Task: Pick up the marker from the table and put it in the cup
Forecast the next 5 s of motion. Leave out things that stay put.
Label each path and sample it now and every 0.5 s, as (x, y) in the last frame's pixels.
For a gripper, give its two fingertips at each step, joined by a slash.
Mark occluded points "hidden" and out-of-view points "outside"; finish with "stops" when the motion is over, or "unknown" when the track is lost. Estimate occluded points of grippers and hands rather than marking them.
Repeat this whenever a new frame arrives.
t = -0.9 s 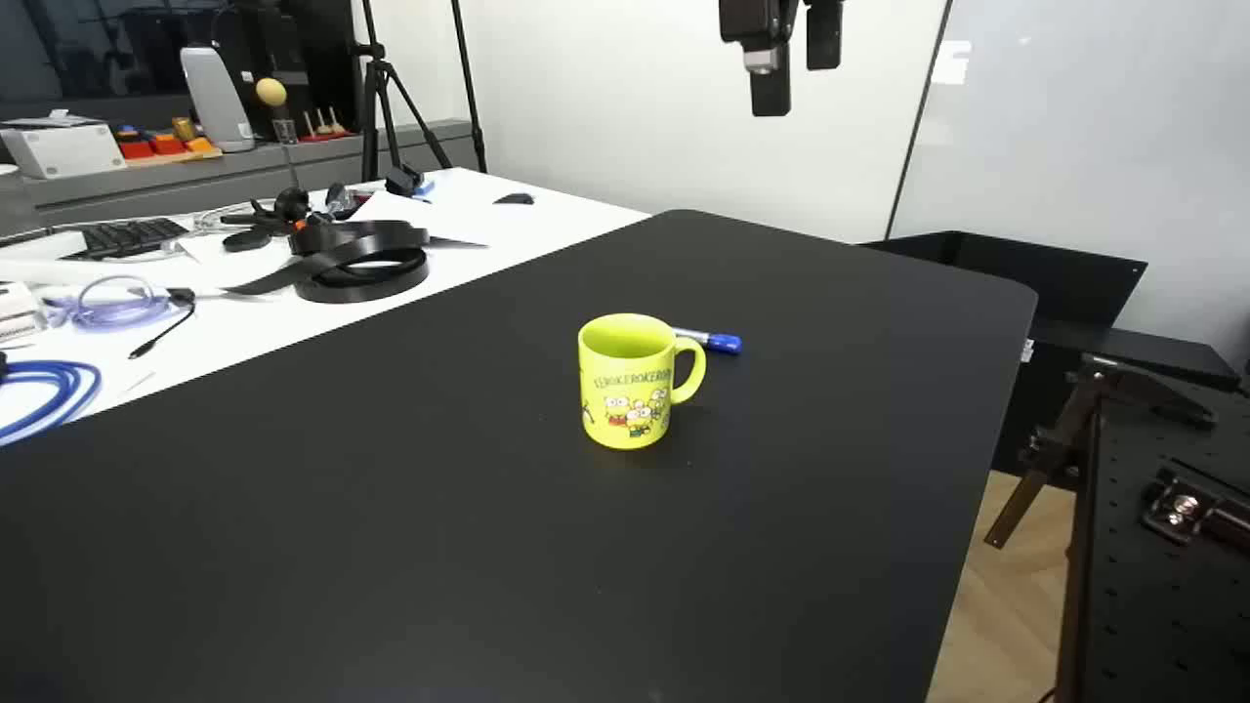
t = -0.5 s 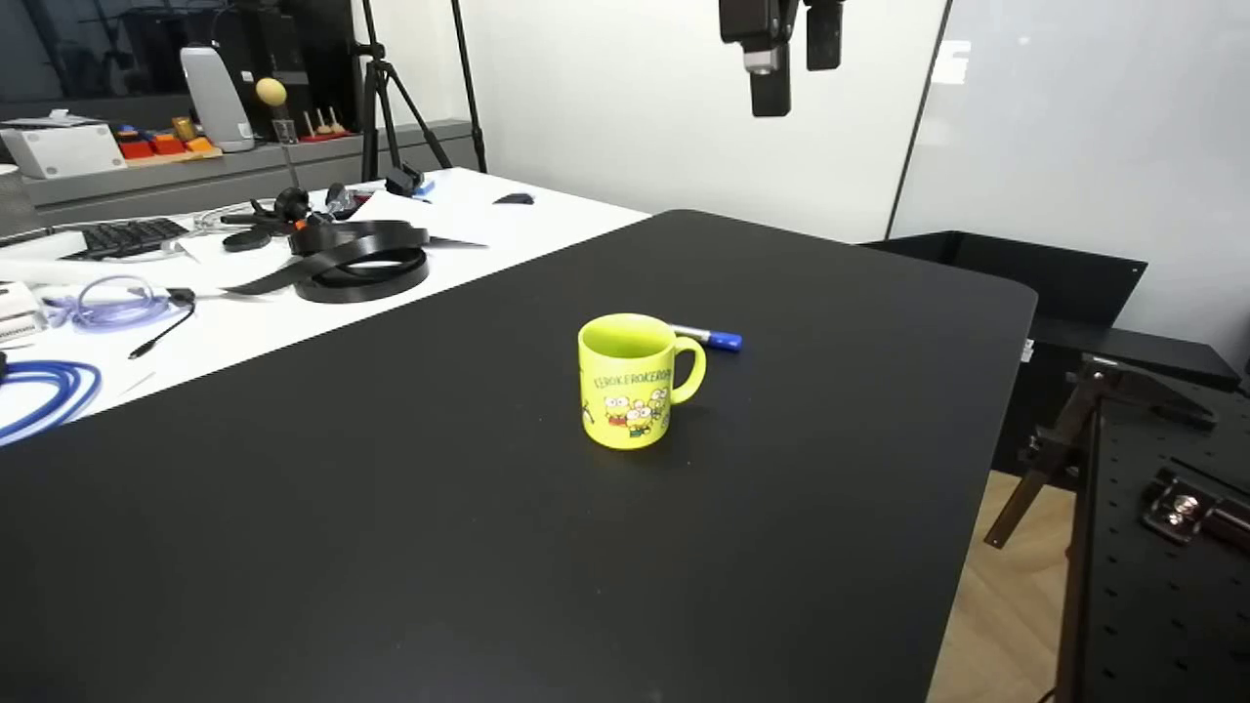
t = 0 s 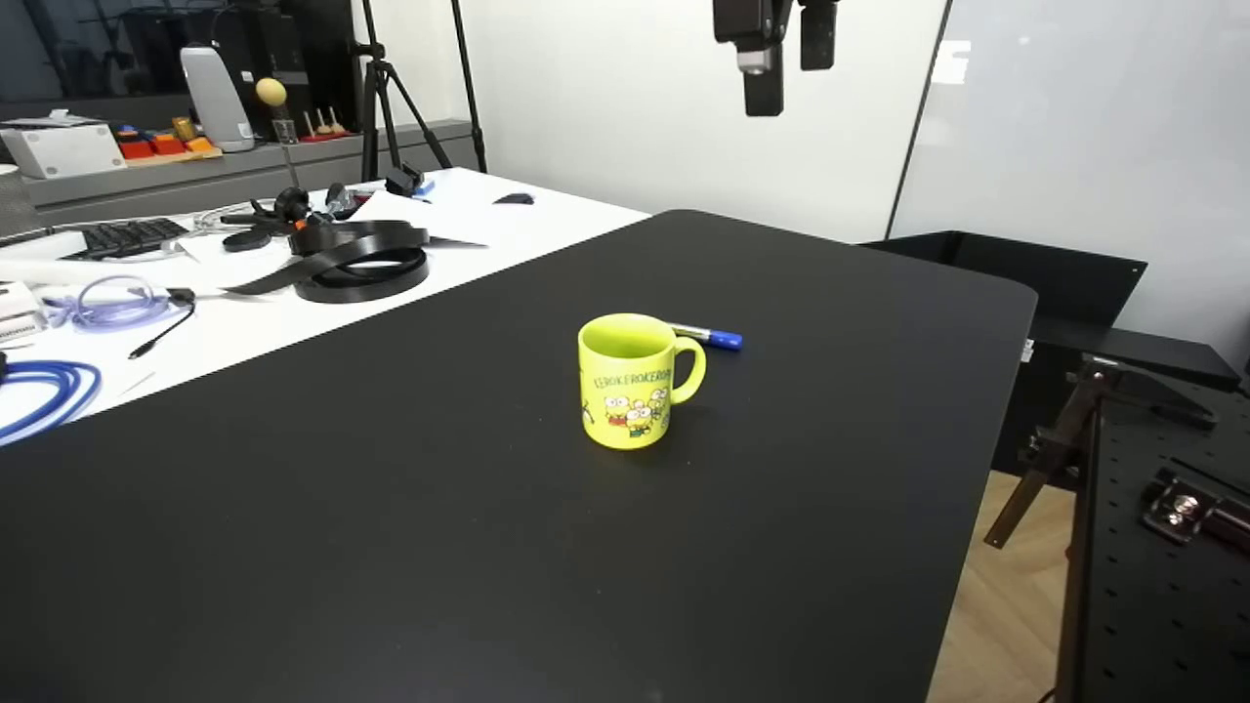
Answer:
blue-capped marker: (689, 334) (689, 334) (689, 334) (689, 334) (689, 334) (689, 334) (689, 334) (689, 334) (688, 329) (684, 312) (680, 295)
gripper: (811, 67)/(763, 110) (777, 123)/(734, 161) (763, 158)/(723, 190) (741, 197)/(728, 231) (718, 235)/(713, 267) (704, 261)/(689, 294) (694, 295)/(666, 327) (706, 303)/(676, 334) (716, 322)/(700, 339) (712, 336)/(706, 343) (698, 304)/(693, 312)

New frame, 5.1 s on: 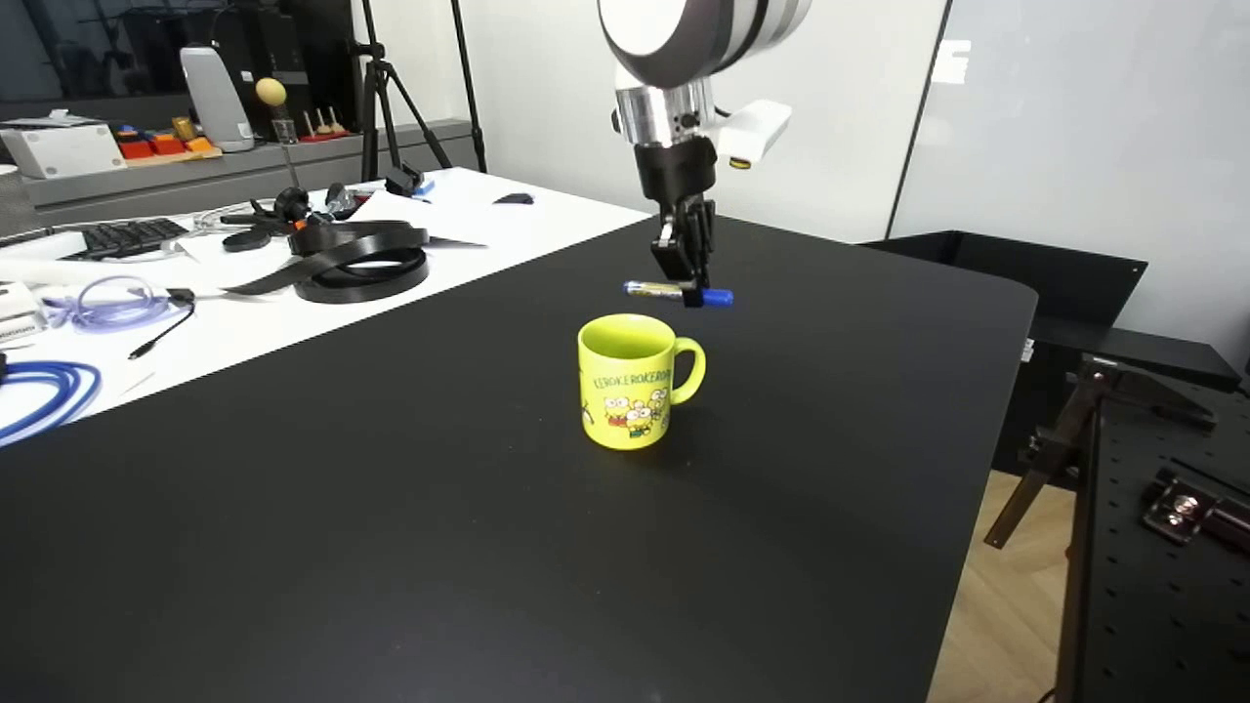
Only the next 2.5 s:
blue-capped marker: (680, 293) (714, 235) (728, 219) (712, 255) (689, 285) (651, 342)
gripper: (701, 297)/(696, 304) (750, 208)/(749, 216) (768, 192)/(768, 199) (736, 248)/(738, 254) (714, 276)/(715, 282) (692, 279)/(694, 295)

